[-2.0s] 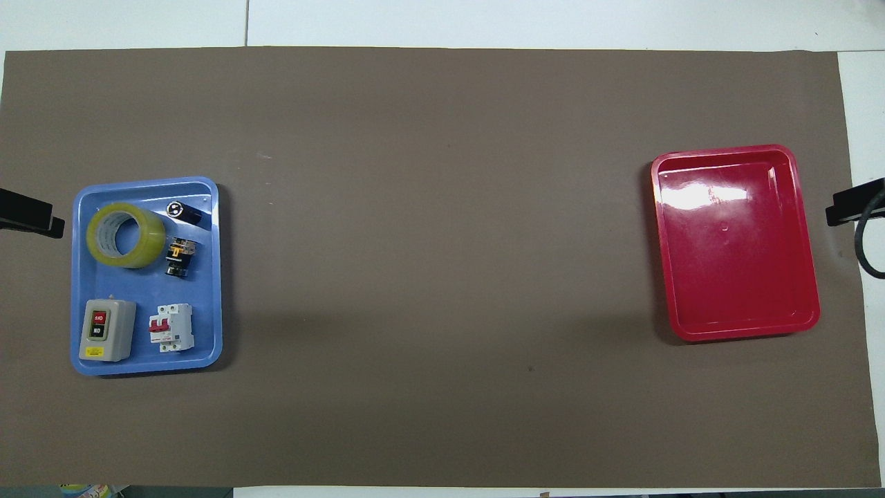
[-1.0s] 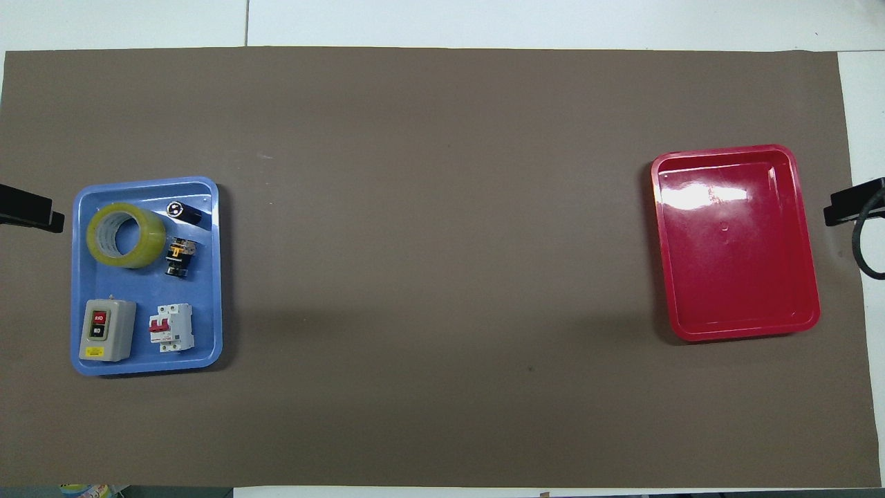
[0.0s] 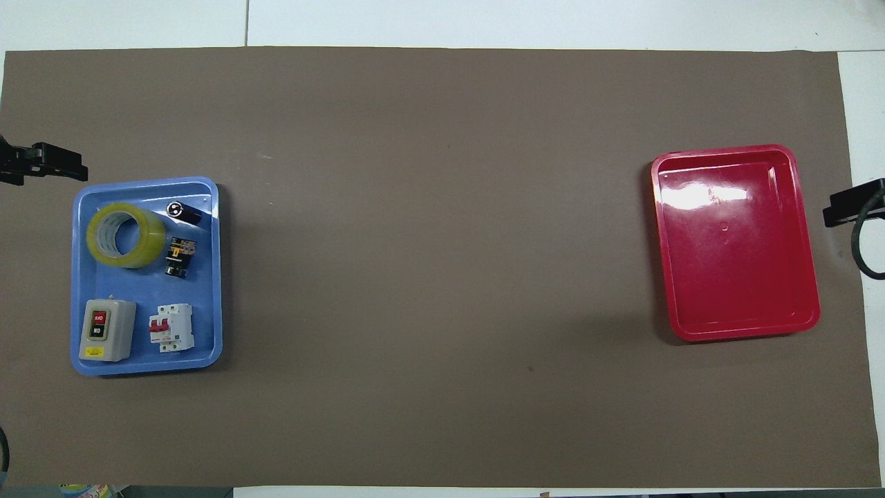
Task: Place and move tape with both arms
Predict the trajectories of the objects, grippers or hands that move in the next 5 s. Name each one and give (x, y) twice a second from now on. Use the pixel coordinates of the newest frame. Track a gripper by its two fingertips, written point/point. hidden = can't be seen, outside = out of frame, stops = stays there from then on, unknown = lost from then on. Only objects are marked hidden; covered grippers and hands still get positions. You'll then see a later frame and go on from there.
yellow tape roll: (126, 235) (126, 235) (126, 235) (127, 235) (125, 234) (109, 229) (201, 228) (364, 245) (442, 259) stops
robot's left gripper: (75, 172)/(15, 177) (95, 202)/(42, 210) (108, 220)/(62, 228) (118, 230)/(75, 237) (106, 235)/(95, 237) (74, 233)/(62, 235) (179, 230)/(166, 233) (348, 247)/(336, 250) (421, 257)/(410, 259) (429, 249)/(393, 256) (315, 224)/(255, 232)
robot's right gripper: outside/(833, 215) outside/(833, 216) outside/(833, 216) outside/(833, 216) outside/(833, 216) outside/(833, 216) outside/(833, 216) outside/(833, 216) outside/(833, 216) outside/(833, 216) (856, 203)/(777, 214)

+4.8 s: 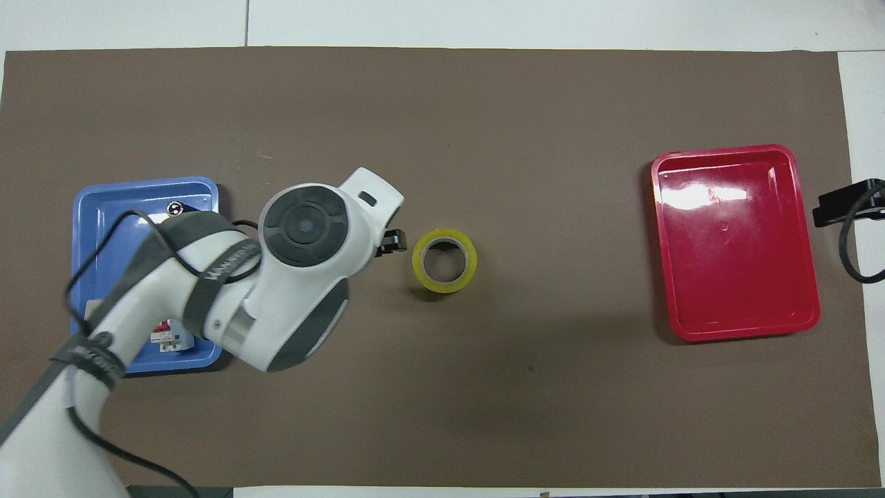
yellow tape roll: (445, 260) (445, 260) (445, 260) (445, 260) (445, 260) (449, 258) (523, 214) (705, 206) (722, 232) (735, 254) (734, 256)
robot's left gripper: (377, 240)/(321, 249) (236, 210)/(173, 220) (85, 203)/(15, 213) (5, 220)/outside (31, 232)/outside (57, 225)/outside (38, 222)/outside (48, 226)/outside stops
robot's right gripper: outside/(822, 215) (747, 195)/(673, 207) (534, 205)/(474, 212) (486, 235)/(435, 245) (496, 248)/(448, 259) (486, 256)/(465, 261) (560, 205)/(548, 208) (749, 191)/(737, 196) (776, 225)/(764, 229) (771, 241)/(760, 244) (779, 238)/(754, 246)

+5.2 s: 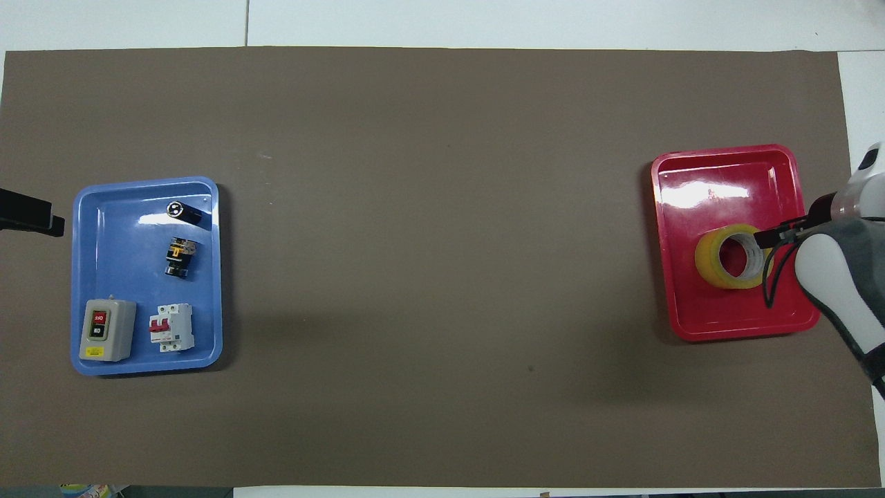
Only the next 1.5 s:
robot's right gripper: (802, 223)/(762, 236) (872, 200)/(799, 214) outside/(853, 260) outside/(835, 223)

